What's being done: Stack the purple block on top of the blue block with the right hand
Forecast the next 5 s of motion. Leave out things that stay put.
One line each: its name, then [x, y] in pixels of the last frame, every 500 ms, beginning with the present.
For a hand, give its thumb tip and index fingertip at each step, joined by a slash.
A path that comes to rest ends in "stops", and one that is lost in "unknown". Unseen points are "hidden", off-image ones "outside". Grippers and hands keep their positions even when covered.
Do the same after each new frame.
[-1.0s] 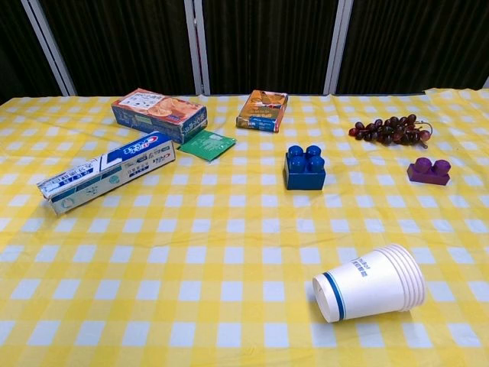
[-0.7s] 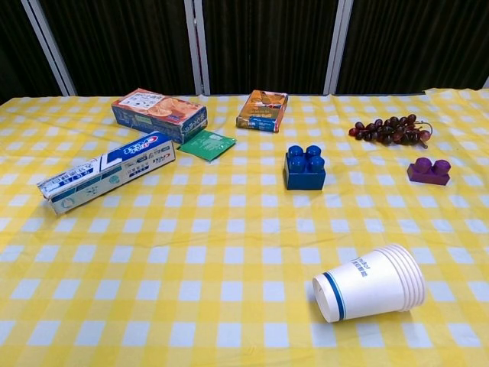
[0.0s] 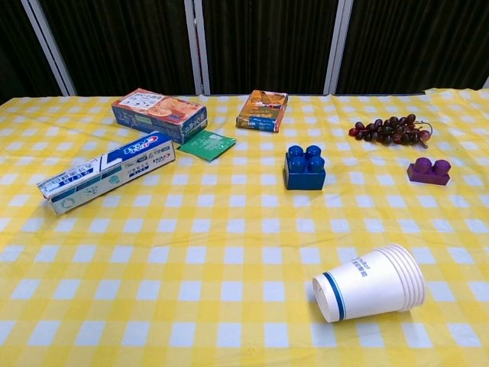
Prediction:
purple toy block: [429, 171] [429, 171] [429, 171] [429, 171] [429, 171] [429, 171] [429, 171] [428, 172] [428, 173] [422, 168] [406, 155]
right robot hand: outside outside [474, 160]/[448, 128] [450, 170]/[429, 143] [445, 177]/[425, 154] [440, 180]/[424, 158] [437, 178]/[422, 159] [436, 178]/[423, 160] [434, 178]/[424, 161] [428, 173]/[417, 156] [413, 161]/[399, 143]

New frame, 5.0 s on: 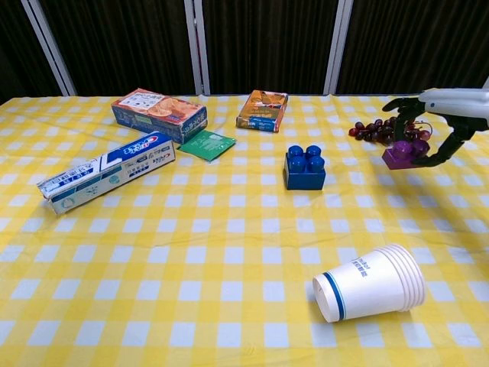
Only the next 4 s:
purple toy block: [406, 155] [364, 140] [321, 151] [309, 154] [308, 155] [307, 160] [310, 164] [310, 164] [315, 164]
right robot hand: [413, 161]/[399, 143] [372, 146]/[357, 128] [327, 158]/[313, 141] [315, 160]/[302, 143] [314, 161]/[301, 144] [313, 166]/[301, 149] [316, 170]/[304, 152] [316, 154]/[297, 139] [320, 143]/[290, 122]

